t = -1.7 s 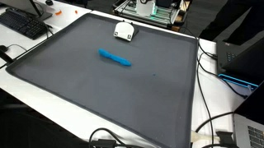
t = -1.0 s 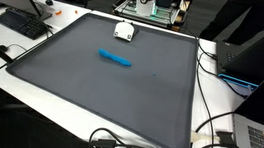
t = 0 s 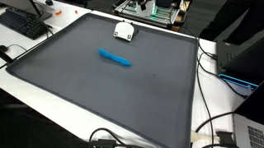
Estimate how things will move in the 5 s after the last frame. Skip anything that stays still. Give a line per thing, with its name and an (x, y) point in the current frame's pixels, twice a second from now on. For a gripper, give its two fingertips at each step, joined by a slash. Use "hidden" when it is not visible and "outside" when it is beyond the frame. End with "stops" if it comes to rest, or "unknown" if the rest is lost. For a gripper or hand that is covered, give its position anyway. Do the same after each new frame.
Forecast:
white dough scraper: (124, 31) (124, 31) (124, 31) (124, 31) (124, 31) (123, 31) (123, 31) (122, 31) (123, 28) (129, 19) (137, 9)
gripper: (140, 5)/(144, 10) (137, 15)/(136, 22) (135, 19)/(134, 27) (130, 22)/(129, 30) (127, 26)/(124, 33) (127, 27)/(124, 34) (125, 31)/(124, 34) (124, 33)/(124, 33) (125, 30)/(124, 31) (133, 18)/(133, 18) (141, 10)/(141, 11)

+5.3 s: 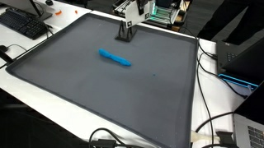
white dough scraper: (137, 13) (135, 20) (135, 23) (136, 27) (132, 40) (127, 51) (125, 56) (123, 60) (122, 61) stops
gripper: (140, 14)/(140, 14) (137, 21)/(137, 22) (136, 21)/(137, 21) (138, 25)/(139, 25) (134, 38)/(135, 38) (128, 49)/(129, 49) (126, 52)/(126, 53) (125, 56)/(126, 57) (124, 57)/(125, 57) stops

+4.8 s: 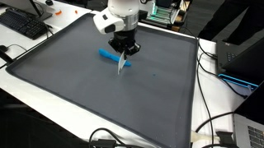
white dough scraper: (122, 62) (122, 62) (122, 62) (124, 61) (127, 59) (128, 57) (130, 55) (124, 49) (117, 49) (117, 51) (116, 53)
gripper: (124, 58)/(125, 59) (124, 59)/(124, 59) (124, 58)/(125, 58) (125, 55)/(125, 55) (129, 55)/(129, 55) (133, 55)/(133, 55) (131, 51)/(132, 51) (126, 46)/(127, 46) (119, 45)/(120, 45) (118, 47)/(118, 47) (118, 48)/(118, 49)

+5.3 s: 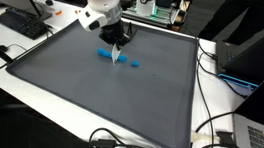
white dough scraper: (116, 54) (116, 55) (116, 56) (117, 57) (118, 57) (119, 57) (119, 55) (113, 51) (109, 50) (108, 50) (110, 52)
gripper: (117, 49)/(118, 49) (118, 51)/(118, 51) (118, 52)/(119, 52) (118, 52)/(119, 52) (120, 52)/(121, 53) (121, 53)/(122, 53) (121, 51)/(122, 51) (115, 47)/(116, 47) (109, 46)/(110, 46) (110, 47)/(111, 47) (112, 48)/(113, 48)

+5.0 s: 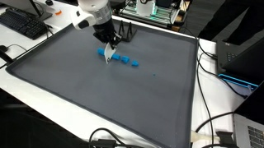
white dough scraper: (110, 52) (111, 52) (112, 53) (113, 54) (113, 54) (111, 52) (107, 48) (101, 45) (100, 46) (102, 47) (104, 49)
gripper: (112, 48)/(113, 48) (113, 49)/(114, 49) (114, 50)/(114, 50) (115, 50)/(116, 50) (115, 50)/(116, 50) (114, 49)/(115, 49) (109, 45)/(110, 45) (103, 42)/(104, 43) (102, 43)/(103, 43) (104, 44)/(105, 44) (105, 45)/(106, 45)

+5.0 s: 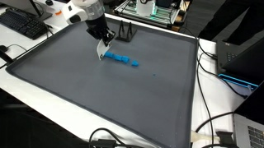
white dough scraper: (104, 49) (104, 49) (105, 50) (106, 50) (106, 50) (107, 50) (108, 49) (109, 48) (110, 47) (110, 45) (110, 42)
gripper: (105, 45)/(106, 45) (106, 46)/(107, 46) (107, 47)/(107, 47) (108, 47)/(108, 48) (109, 48)/(109, 48) (109, 47)/(110, 48) (110, 46)/(111, 46) (112, 45)/(113, 45) (113, 44)/(113, 45) (113, 42)/(114, 42) (111, 37)/(112, 37)

